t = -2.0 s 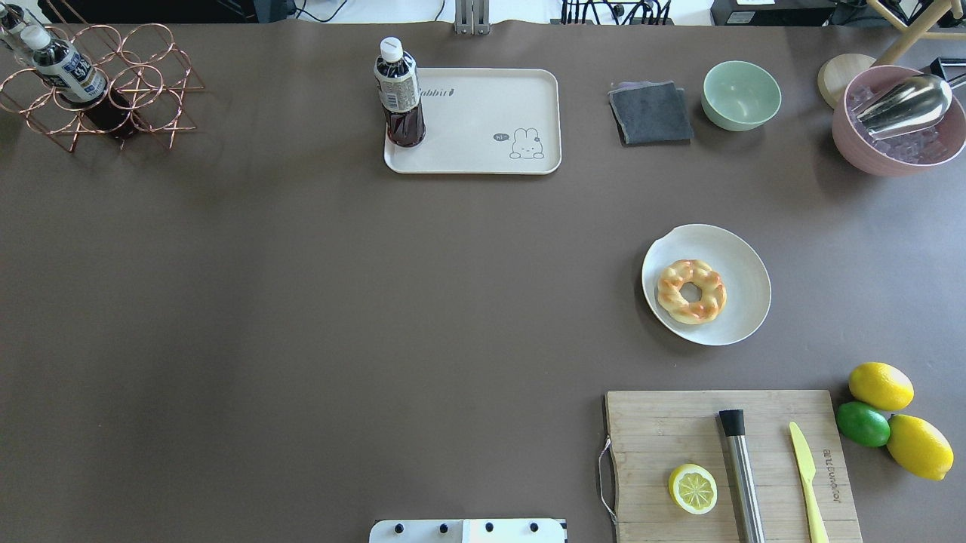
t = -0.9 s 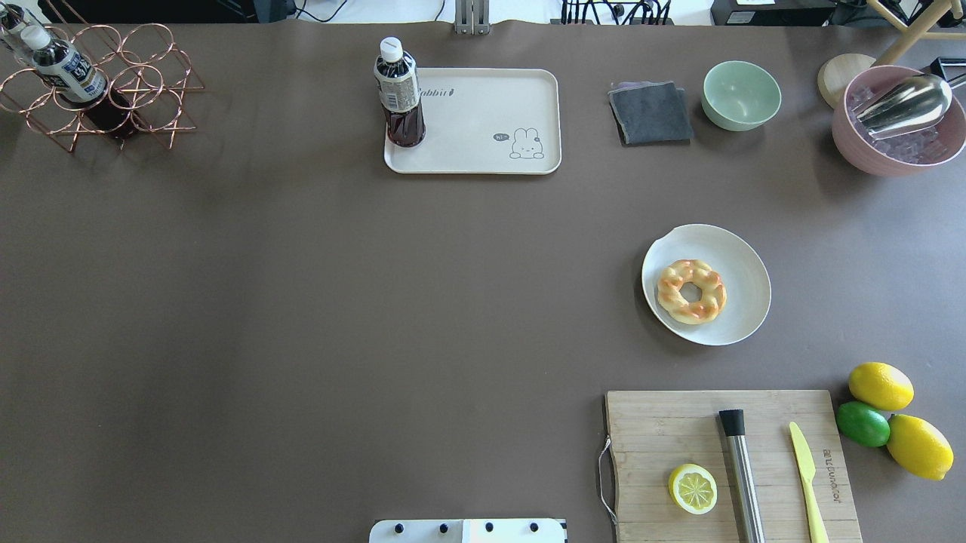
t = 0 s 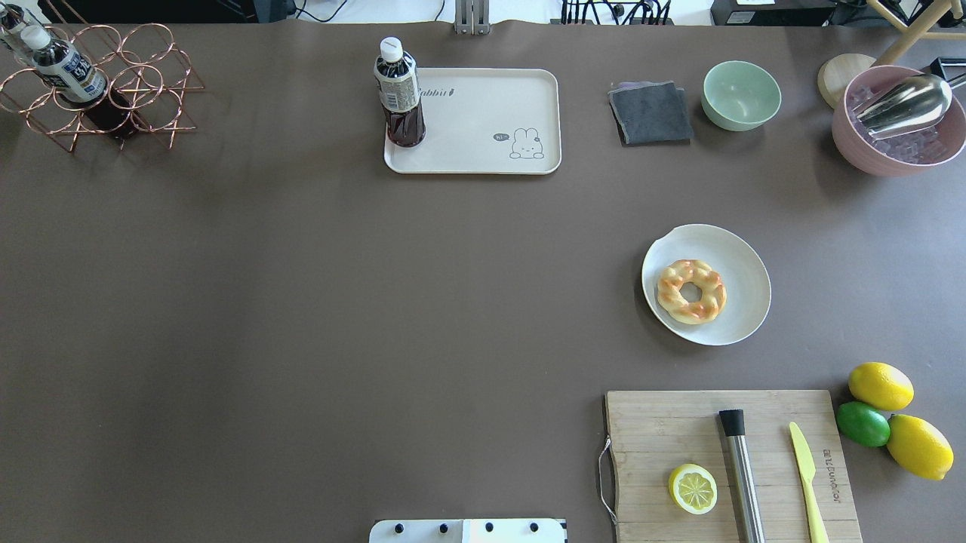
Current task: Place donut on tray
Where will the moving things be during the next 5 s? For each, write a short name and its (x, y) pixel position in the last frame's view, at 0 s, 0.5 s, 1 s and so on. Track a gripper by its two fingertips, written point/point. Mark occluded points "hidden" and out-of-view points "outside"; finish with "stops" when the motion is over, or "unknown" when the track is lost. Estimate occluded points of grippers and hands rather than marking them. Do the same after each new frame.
white round plate: (706, 284) (706, 284) (706, 284) (706, 284) (706, 284) (706, 284) (706, 284) (706, 284) (706, 282) (701, 263) (722, 221)
golden twisted donut: (691, 291) (691, 291) (691, 291) (691, 291) (691, 291) (691, 291) (691, 291) (691, 291) (691, 290) (684, 273) (701, 231)
black robot gripper: outside outside outside (922, 160)/(926, 166) (865, 197)/(867, 204) (809, 233)/(808, 241) (762, 265)/(759, 274) (750, 279)/(748, 286) (753, 288)/(753, 292) (757, 266)/(757, 271) (781, 228)/(781, 232)

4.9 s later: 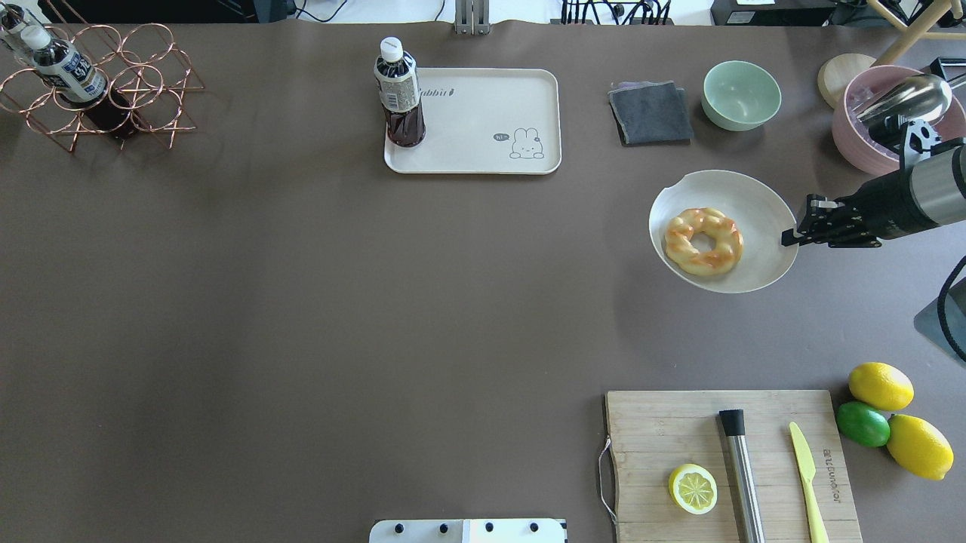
white round plate: (724, 231) (715, 187) (628, 118) (543, 95) (509, 99) (501, 109) stops
golden twisted donut: (703, 241) (693, 196) (609, 123) (526, 97) (493, 101) (484, 110) stops
black robot gripper: (783, 237)/(783, 241) (773, 197)/(773, 201) (681, 137)/(681, 141) (585, 122)/(587, 127) (548, 127)/(549, 130) (535, 126)/(537, 129) (523, 116)/(535, 132) (545, 85)/(558, 103) (637, 82)/(646, 96) (796, 112)/(800, 121) outside

